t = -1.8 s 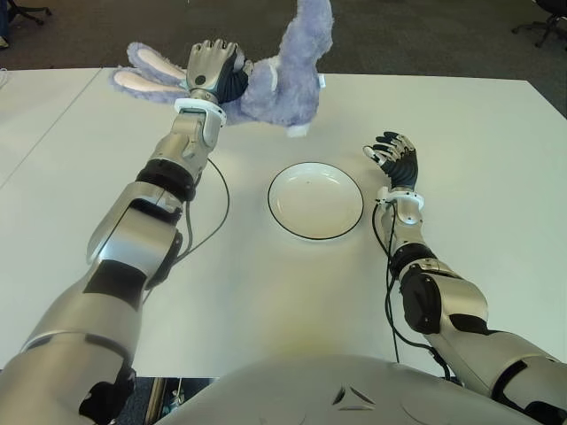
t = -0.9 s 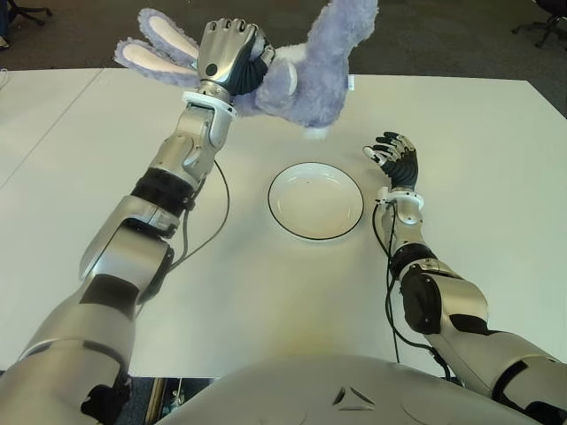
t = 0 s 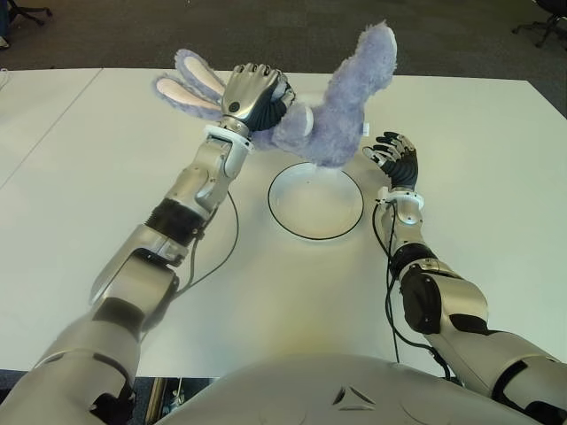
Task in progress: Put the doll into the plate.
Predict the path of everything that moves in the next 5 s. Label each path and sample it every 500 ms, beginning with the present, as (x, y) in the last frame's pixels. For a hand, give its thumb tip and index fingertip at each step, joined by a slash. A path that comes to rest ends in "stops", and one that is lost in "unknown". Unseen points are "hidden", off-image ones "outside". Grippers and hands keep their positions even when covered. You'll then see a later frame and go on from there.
purple plush rabbit doll: (302, 111) (324, 135) (332, 152) (341, 164) (349, 175) (348, 178) (344, 181) (342, 182) (342, 182) (341, 182) (310, 158)
hand on the left: (291, 92)/(283, 78) (312, 116)/(303, 103) (318, 132)/(311, 120) (325, 145)/(318, 134) (332, 158)/(325, 147) (330, 159)/(325, 147) (332, 161)/(323, 132) (336, 162)/(320, 118) (337, 163)/(319, 117) (337, 163)/(317, 114) (321, 137)/(298, 85)

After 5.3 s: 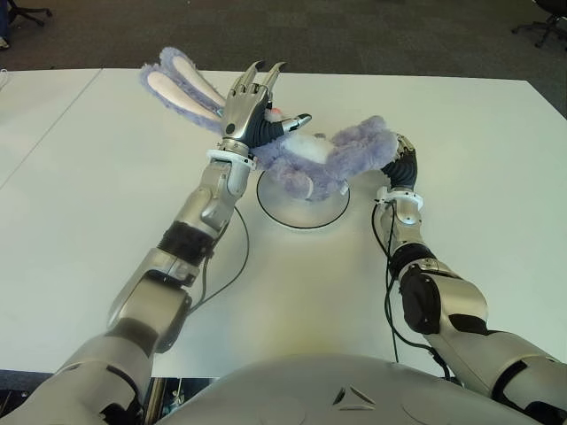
purple plush rabbit doll: (287, 140) (286, 137) (285, 136) (285, 136) (287, 134) (298, 129) (293, 130) (280, 128) (274, 126) stops
hand on the left: (310, 117)/(283, 64) (314, 109)/(289, 57) (313, 109)/(288, 56) (313, 109)/(288, 54) (318, 105)/(292, 48) (335, 85)/(311, 24) (348, 73)/(326, 8) (353, 67)/(332, 3) (355, 64)/(335, 0) (354, 66)/(333, 0) (345, 71)/(325, 4)

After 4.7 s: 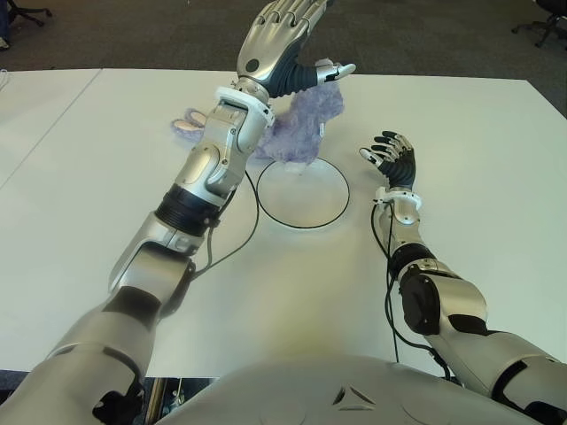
purple plush rabbit doll: (275, 125) (275, 125) (275, 125) (270, 123) (267, 122) (264, 123) (267, 130) (269, 136) (271, 145) stops
white plate with dark rim: (303, 193) (303, 193) (303, 193) (303, 193) (303, 193) (304, 193) (308, 199) (312, 204) (317, 210) stops
hand on the left: (354, 67)/(333, 0) (339, 74)/(320, 7) (304, 118)/(295, 72) (282, 122)/(273, 82) (265, 122)/(255, 82) (253, 124)/(243, 87) (255, 126)/(250, 101) (257, 128)/(257, 115) (261, 131)/(264, 125) stops

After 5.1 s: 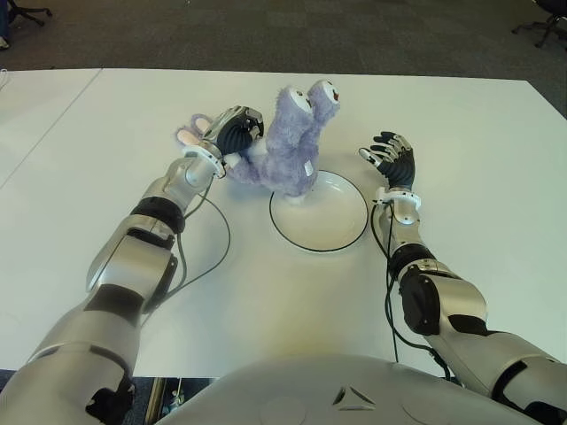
purple plush rabbit doll: (271, 147) (276, 150) (279, 154) (282, 159) (285, 160) (287, 160) (287, 160) (292, 155) (291, 156) (289, 156) (286, 156)
white plate with dark rim: (318, 211) (322, 215) (326, 218) (330, 222) (331, 222) (331, 222) (331, 222) (331, 222) (326, 224) (321, 226) (319, 227)
hand on the left: (259, 133)/(262, 127) (262, 134)/(273, 117) (265, 136)/(282, 111) (268, 138)/(288, 113) (272, 140)/(291, 116) (274, 140)/(294, 117) (270, 140)/(292, 117) (270, 144)/(290, 113) (274, 148)/(285, 114) (276, 154)/(282, 120) (274, 158)/(281, 122)
hand on the right: (360, 151)/(373, 139) (360, 151)/(373, 139) (360, 151)/(373, 139) (360, 151)/(373, 139) (360, 151)/(373, 139) (360, 151)/(373, 139) (359, 151)/(373, 139) (360, 150)/(374, 138) (355, 146)/(378, 131) (351, 143)/(370, 128) (352, 140)/(365, 125)

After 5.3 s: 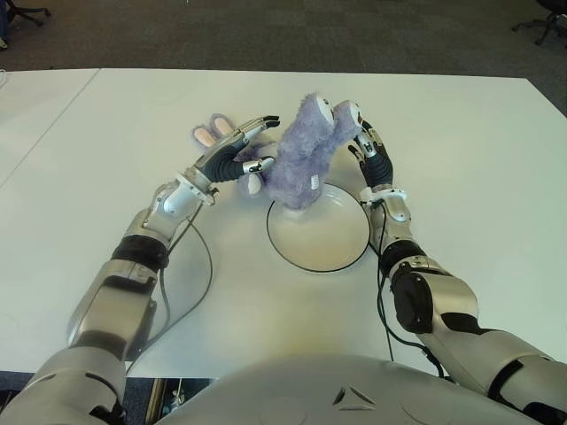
hand on the left: (273, 160)/(279, 123) (269, 161)/(272, 123) (266, 160)/(264, 121) (266, 160)/(263, 121) (264, 160)/(262, 120) (263, 160)/(261, 120) (263, 161)/(262, 121) (264, 160)/(263, 121) (264, 157)/(262, 117) stops
hand on the right: (358, 135)/(363, 122) (360, 133)/(363, 115) (358, 130)/(361, 107) (347, 132)/(355, 107) (341, 133)/(352, 109) (338, 135)/(349, 108) (344, 135)/(350, 107) (361, 129)/(358, 101) (363, 135)/(360, 103) (344, 166)/(346, 126) (325, 194)/(331, 148)

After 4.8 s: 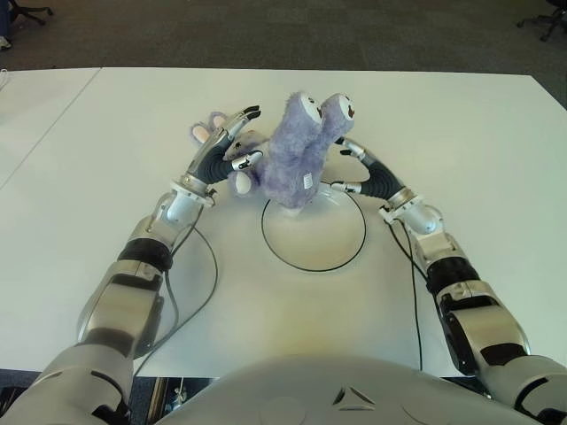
hand on the left: (261, 154)/(260, 113) (264, 162)/(263, 116) (267, 163)/(266, 118) (281, 168)/(282, 127) (284, 162)/(283, 129) (285, 156)/(283, 132) (285, 150)/(283, 131) (285, 148)/(283, 130) (282, 148)/(280, 129) (280, 151)/(279, 128) (280, 155)/(279, 127)
hand on the right: (332, 185)/(338, 140) (315, 208)/(322, 160) (314, 213)/(319, 168) (314, 207)/(322, 166) (319, 194)/(327, 159) (325, 179)/(329, 150) (329, 174)/(330, 145) (336, 168)/(344, 136) (347, 161)/(359, 128) (358, 153)/(362, 127) (366, 146)/(360, 129)

